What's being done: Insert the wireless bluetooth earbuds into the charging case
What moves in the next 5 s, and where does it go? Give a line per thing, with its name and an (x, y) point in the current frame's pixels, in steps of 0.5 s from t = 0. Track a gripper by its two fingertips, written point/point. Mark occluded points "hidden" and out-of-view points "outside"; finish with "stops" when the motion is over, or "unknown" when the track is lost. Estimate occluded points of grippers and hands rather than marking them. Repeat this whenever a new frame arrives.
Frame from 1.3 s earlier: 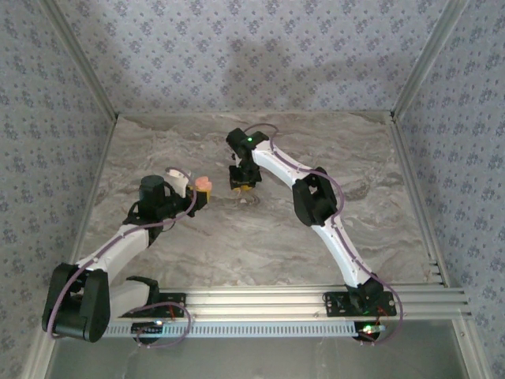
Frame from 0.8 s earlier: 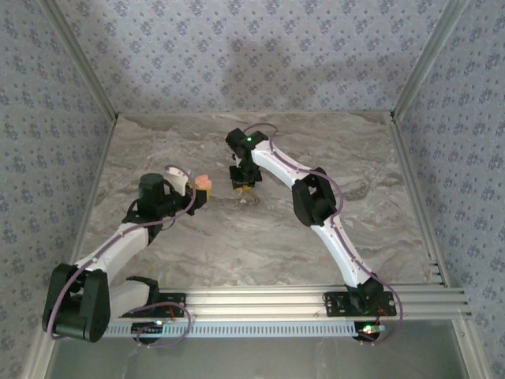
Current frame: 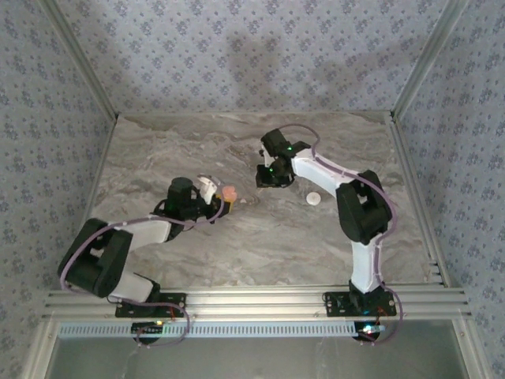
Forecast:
pink charging case: (229, 193) (239, 192) (250, 190) (260, 188) (260, 186) stops
robot's left gripper: (231, 199)/(233, 202) (254, 197)/(256, 200) (260, 193)/(262, 196) (263, 192)/(265, 195) (263, 191)/(265, 193) (264, 188)/(266, 191) (264, 188)/(266, 191) (264, 186)/(266, 189) (264, 185)/(265, 189) (262, 188)/(263, 192) (261, 188)/(263, 192)
robot's right gripper: (258, 185)/(262, 185) (266, 178)/(269, 178) (264, 181)/(268, 180) (262, 177)/(266, 176) (264, 178)/(267, 176) (262, 179)/(266, 177) (261, 181)/(265, 178) (255, 184)/(266, 177) (257, 177)/(268, 171) (263, 176)/(276, 171) (257, 185)/(270, 179)

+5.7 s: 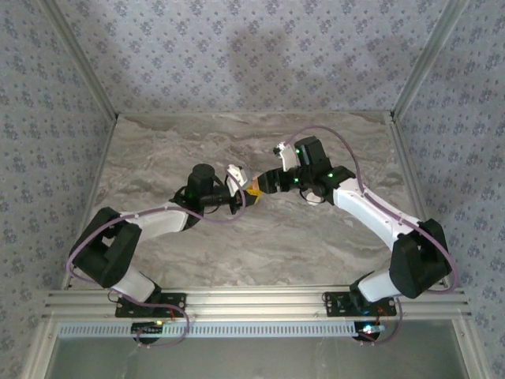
pink charging case: (260, 184) (260, 184) (259, 184) (259, 183) (259, 183) (259, 184) (258, 185) (257, 184) (257, 182) (247, 178) (219, 169)
robot's left gripper: (260, 188)/(262, 192) (260, 189)/(262, 193) (260, 188)/(262, 192) (260, 187)/(262, 191) (260, 187)/(261, 191) (259, 189)/(261, 193) (258, 190)/(260, 195) (258, 188)/(260, 193) (258, 186)/(260, 191) (256, 186)/(258, 190) (220, 172)/(223, 174)
robot's right gripper: (257, 182)/(270, 177) (258, 181)/(270, 178) (261, 180)/(274, 176) (263, 177)/(276, 174) (265, 176)/(276, 173) (264, 180)/(274, 178) (264, 184)/(273, 181) (264, 188)/(274, 186) (265, 183)/(275, 180) (262, 185)/(272, 183) (243, 178)/(253, 173)

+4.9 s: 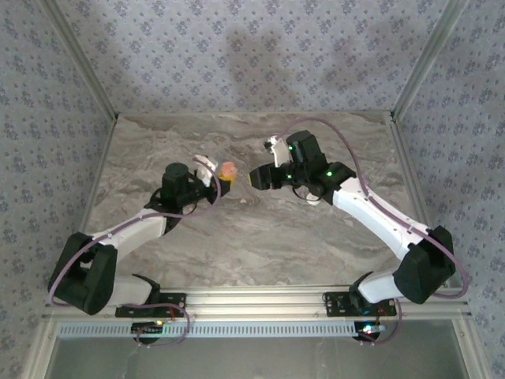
pink charging case: (228, 171) (183, 165) (163, 172) (161, 174) (161, 175) (161, 176) (170, 177) (183, 176) (190, 174) (192, 176) (181, 176)
pink earbud: hidden (190, 210) (190, 210) hidden hidden hidden (207, 211) stops
robot's left gripper: (230, 175)/(233, 178) (186, 171)/(189, 171) (167, 177)/(171, 176) (165, 180)/(169, 178) (165, 181)/(169, 180) (165, 181)/(169, 180) (173, 184)/(177, 183) (187, 179)/(190, 179) (193, 180)/(197, 180) (195, 181)/(199, 181) (187, 180)/(190, 180)
robot's right gripper: (248, 178)/(259, 173) (215, 192)/(226, 188) (186, 199)/(197, 195) (181, 209)/(190, 206) (183, 211)/(191, 207) (188, 211)/(193, 207) (217, 215)/(222, 212) (245, 219)/(250, 216) (260, 220)/(265, 217) (255, 212)/(266, 209) (229, 206)/(241, 202)

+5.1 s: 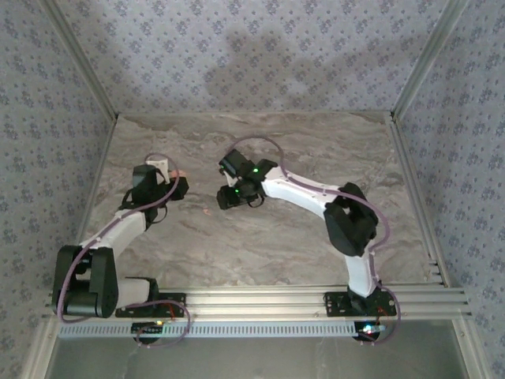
pink charging case: (178, 176) (166, 176) (163, 177) (164, 178) (170, 180) (180, 179) (178, 179) (177, 179) stops
pink earbud: (207, 211) hidden hidden hidden hidden (230, 210) hidden hidden hidden hidden (230, 210)
robot's left gripper: (182, 181)/(186, 181) (169, 181)/(173, 180) (168, 181)/(171, 180) (168, 183)/(172, 182) (174, 185)/(178, 185) (183, 185)/(187, 184) (190, 185)/(194, 184) (189, 182)/(192, 182) (179, 184)/(183, 183) stops
robot's right gripper: (221, 204)/(233, 200) (199, 209)/(210, 204) (200, 212)/(209, 207) (202, 209)/(209, 206) (228, 213)/(235, 210) (250, 219)/(257, 216) (258, 224)/(266, 222) (244, 208)/(257, 204) (225, 209)/(234, 202) (222, 212)/(229, 204) (223, 211)/(228, 205)

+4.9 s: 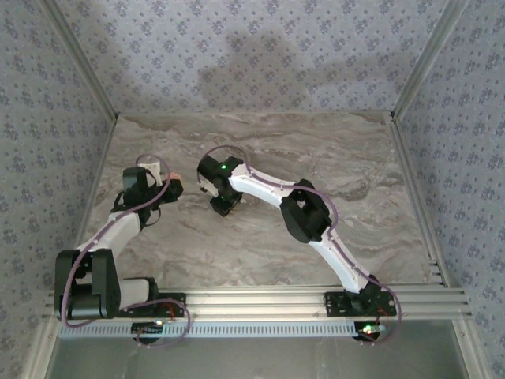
pink charging case: (173, 179) (173, 180) (188, 177) (209, 174) (233, 175) (236, 172) (239, 170) (241, 168) stops
robot's left gripper: (177, 184)/(181, 183) (177, 185)/(181, 184) (183, 185)/(187, 185) (215, 178)/(218, 179) (240, 179)/(242, 182) (245, 174)/(247, 178) (245, 173)/(248, 176) (246, 171)/(248, 174) stops
robot's right gripper: (222, 212)/(228, 205) (225, 209)/(228, 206) (232, 207)/(235, 204) (249, 173)/(253, 172) (250, 154)/(253, 154) (237, 162)/(241, 161) (239, 162)/(243, 161) (239, 163)/(243, 161) (237, 161)/(241, 159) stops

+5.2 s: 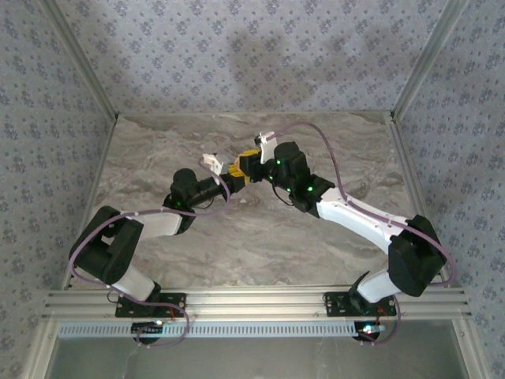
pink charging case: (241, 166) (241, 165) (241, 165) (242, 165) (244, 167) (245, 168) (245, 169) (245, 171) (251, 179) (253, 182) (254, 178)
pink earbud: hidden hidden hidden hidden (246, 168) (247, 169) (247, 170) (248, 172) (254, 181) (255, 185) (256, 179)
robot's left gripper: (247, 169)/(249, 172) (247, 168)/(249, 170) (245, 168)/(248, 170) (245, 169)/(248, 172) (246, 172)/(249, 175) (247, 173)/(249, 177) (247, 173)/(249, 177) (247, 175)/(249, 179) (252, 184)/(254, 188) (253, 188)/(255, 193) (255, 182)/(256, 186)
robot's right gripper: (239, 157)/(243, 155) (239, 157)/(243, 155) (237, 162)/(247, 157) (238, 163)/(249, 155) (255, 163)/(267, 154) (265, 168)/(276, 156) (264, 175)/(273, 160) (255, 187)/(257, 173) (254, 191)/(255, 165) (256, 199)/(254, 176) (274, 210)/(274, 187)

